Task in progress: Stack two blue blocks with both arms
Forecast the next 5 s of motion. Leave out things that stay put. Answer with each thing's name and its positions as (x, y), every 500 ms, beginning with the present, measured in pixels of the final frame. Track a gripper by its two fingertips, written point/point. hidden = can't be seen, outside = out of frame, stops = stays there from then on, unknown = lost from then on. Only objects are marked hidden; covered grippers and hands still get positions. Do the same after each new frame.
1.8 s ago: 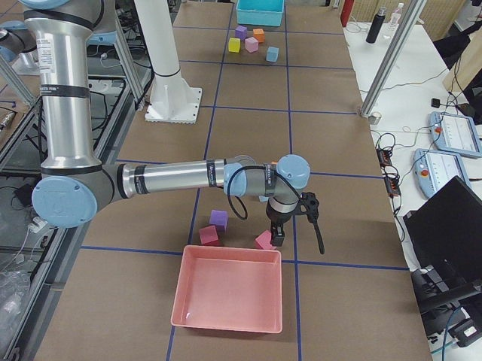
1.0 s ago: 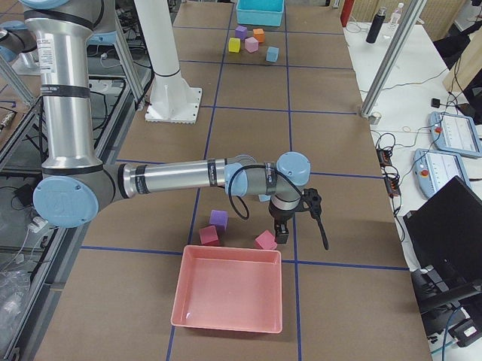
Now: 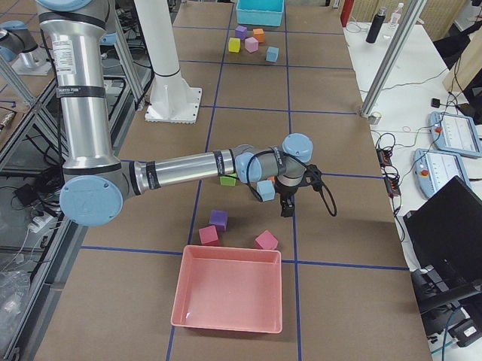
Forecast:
light blue block: (265, 191) (265, 191) (265, 191) (265, 191) (265, 191) (265, 191) (265, 191) (266, 184) (271, 159) (275, 132) (272, 117)
robot's left gripper: outside outside outside outside outside outside outside outside outside/(277, 0) (282, 11)/(282, 17) (283, 30)/(283, 37)
robot's right gripper: (278, 194)/(284, 215) (277, 174)/(281, 193) (274, 168)/(278, 186) (268, 175)/(274, 192) (263, 178)/(270, 195) (262, 180)/(269, 197) (262, 183)/(268, 196) (263, 181)/(267, 191) (270, 154)/(274, 165) (273, 124)/(276, 133) (273, 105)/(274, 114)

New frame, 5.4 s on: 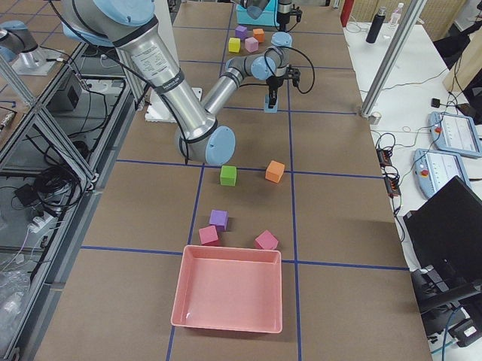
light blue block: (270, 104) (262, 104) (259, 107) (258, 108) (259, 106) stops
robot's left gripper: (281, 38)/(280, 45) (279, 44)/(277, 51) (275, 47)/(272, 54) (274, 49)/(271, 56) (273, 50)/(270, 57) (273, 50)/(270, 57) (273, 50)/(270, 57) (274, 52)/(271, 58) (275, 55)/(273, 60) (275, 55)/(275, 60) (265, 69)/(266, 74)
robot's right gripper: (270, 100)/(270, 108) (263, 100)/(262, 108) (258, 103)/(257, 110) (258, 106)/(257, 113) (259, 102)/(258, 110) (260, 101)/(260, 108) (262, 99)/(261, 109) (270, 89)/(268, 101) (277, 93)/(276, 107) (294, 116)/(295, 133) (308, 157)/(314, 176)

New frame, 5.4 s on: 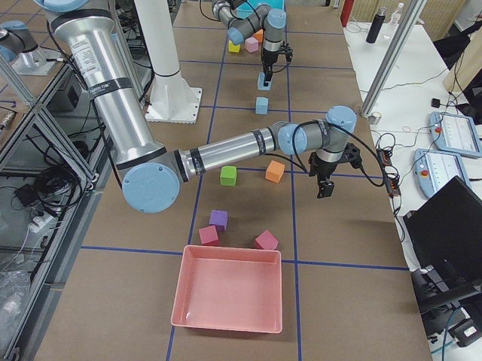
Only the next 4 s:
light blue block: (264, 81) (263, 86) (263, 91) (262, 95) stops
robot's left gripper: (264, 80)/(265, 86) (265, 88)/(266, 95) (263, 92)/(264, 99) (262, 93)/(262, 100) (265, 86)/(266, 97) (287, 42)/(285, 51) (290, 3)/(287, 10) outside outside
robot's right gripper: (312, 176)/(320, 196) (311, 181)/(319, 201) (311, 181)/(319, 201) (311, 180)/(319, 200) (311, 180)/(319, 200) (310, 182)/(317, 202) (306, 185)/(313, 206) (300, 185)/(306, 206) (288, 186)/(294, 208)

